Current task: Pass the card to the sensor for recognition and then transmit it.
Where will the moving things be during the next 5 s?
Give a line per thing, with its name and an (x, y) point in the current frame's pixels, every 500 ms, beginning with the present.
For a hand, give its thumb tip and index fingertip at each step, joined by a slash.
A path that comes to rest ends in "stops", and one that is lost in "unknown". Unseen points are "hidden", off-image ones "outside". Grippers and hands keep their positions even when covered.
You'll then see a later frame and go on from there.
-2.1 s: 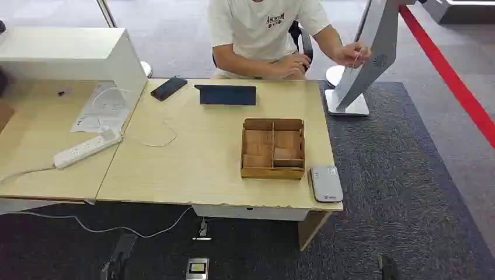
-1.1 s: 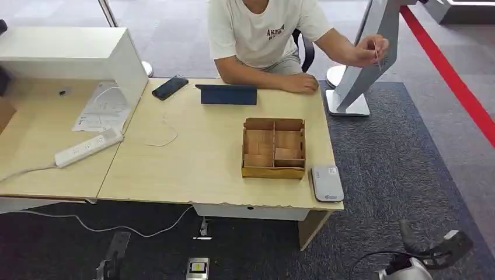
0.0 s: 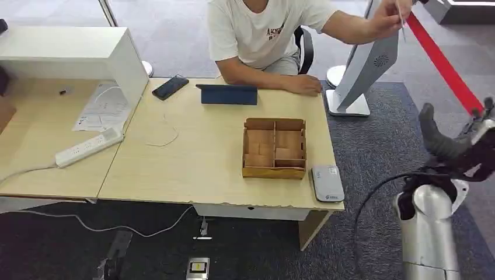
white printed card: (401, 22) (345, 48) (313, 70) (326, 81) (345, 86) (345, 97) (337, 125) (329, 153) (323, 158) stops
right robot hand: (427, 105)/(476, 111) (353, 92)/(394, 60) (313, 86)/(345, 31) (328, 87)/(357, 38) (347, 86)/(368, 56) (349, 95)/(353, 84) (338, 124)/(340, 114) (331, 153)/(331, 142) (325, 157)/(323, 147) (320, 159)/(317, 150) (322, 159)/(319, 151)
human hand on the left: (312, 79)/(322, 89) (313, 79)/(323, 88) (313, 79)/(323, 88) (313, 79)/(323, 88) (313, 79)/(323, 88) (313, 79)/(323, 88) (303, 69)/(311, 78) (280, 60)/(287, 67) (270, 69)/(278, 75) stops
human hand on the right: (396, 17)/(401, 9) (344, 37)/(349, 37) (311, 56)/(317, 60) (316, 68)/(324, 71) (331, 76)/(341, 77) (332, 84)/(340, 84) (309, 82)/(316, 86) (285, 76)/(292, 80) (285, 77)/(291, 80) outside outside

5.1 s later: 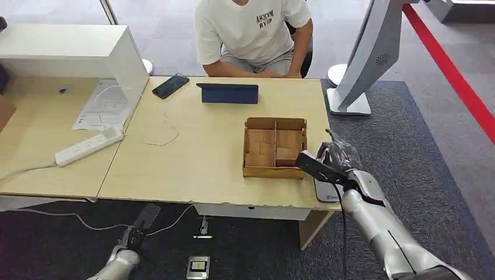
white printed card: (322, 159) (327, 159) (332, 161) (334, 164) (333, 133) (329, 93) (317, 58) (320, 64) (318, 76) (316, 84) hidden
right robot hand: (323, 159)/(319, 151) (328, 159)/(325, 152) (333, 161)/(330, 154) (335, 164)/(331, 157) (333, 134)/(329, 126) (329, 96)/(326, 87) (322, 65)/(321, 55) (321, 68)/(322, 54) (318, 82)/(321, 54) (313, 90)/(314, 52) (295, 110)/(289, 70)
human hand on the right: outside outside outside outside outside (298, 37)/(309, 44) (303, 54)/(320, 51) (314, 63)/(322, 57) (311, 76)/(321, 76) (308, 85)/(318, 91) (304, 89)/(315, 98)

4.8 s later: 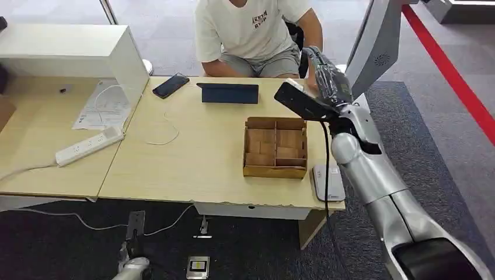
right robot hand: (306, 90)/(304, 50) (277, 141)/(267, 101) (265, 177)/(257, 135) (279, 172)/(275, 130) (291, 181)/(286, 143) (290, 181)/(285, 148) (283, 175)/(278, 154) (282, 178)/(276, 151) (282, 181)/(275, 147) (283, 182)/(276, 144) (288, 179)/(281, 141)
human hand on the right: (307, 87)/(316, 94) (299, 94)/(313, 104) (298, 90)/(319, 105) stops

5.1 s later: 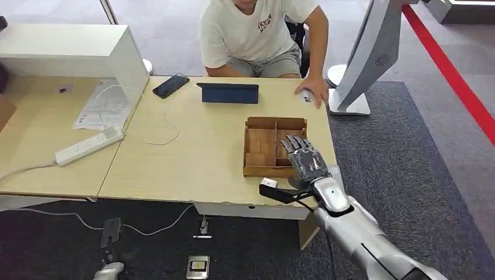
tan patterned card: hidden hidden (288, 164) (286, 159) (283, 140) (280, 116) (279, 87) (292, 85) hidden hidden (279, 95)
right robot hand: (289, 179)/(282, 141) (293, 171)/(288, 149) (294, 164)/(292, 155) (291, 158)/(289, 150) (288, 138)/(286, 128) (285, 114)/(282, 103) (283, 84)/(281, 71) (295, 84)/(292, 67) (286, 98)/(274, 72) (298, 114)/(286, 80) (390, 137)/(422, 99)
human hand on the right: (295, 93)/(319, 107) (296, 93)/(319, 107) (296, 94)/(319, 107) (295, 93)/(317, 106) (292, 90)/(308, 101) (284, 88)/(296, 98) (271, 88)/(275, 101) (285, 81)/(286, 92) (288, 78)/(293, 88) (292, 79)/(298, 88) (292, 99)/(297, 104)

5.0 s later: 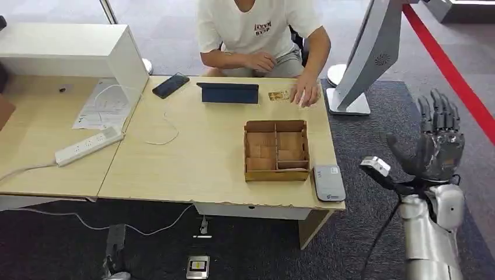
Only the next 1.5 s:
tan patterned card: (279, 95) (276, 83) (271, 68) (283, 161)
right robot hand: (390, 137)/(422, 99) (439, 226)/(470, 185) (429, 271)/(449, 244) outside
human hand on the left: (275, 61)/(273, 68) (279, 70)/(280, 82) (272, 60)/(272, 72) (276, 149)/(282, 155)
human hand on the right: (292, 99)/(297, 104) (293, 122)/(297, 134) (294, 122)/(297, 133) (299, 128)/(302, 142)

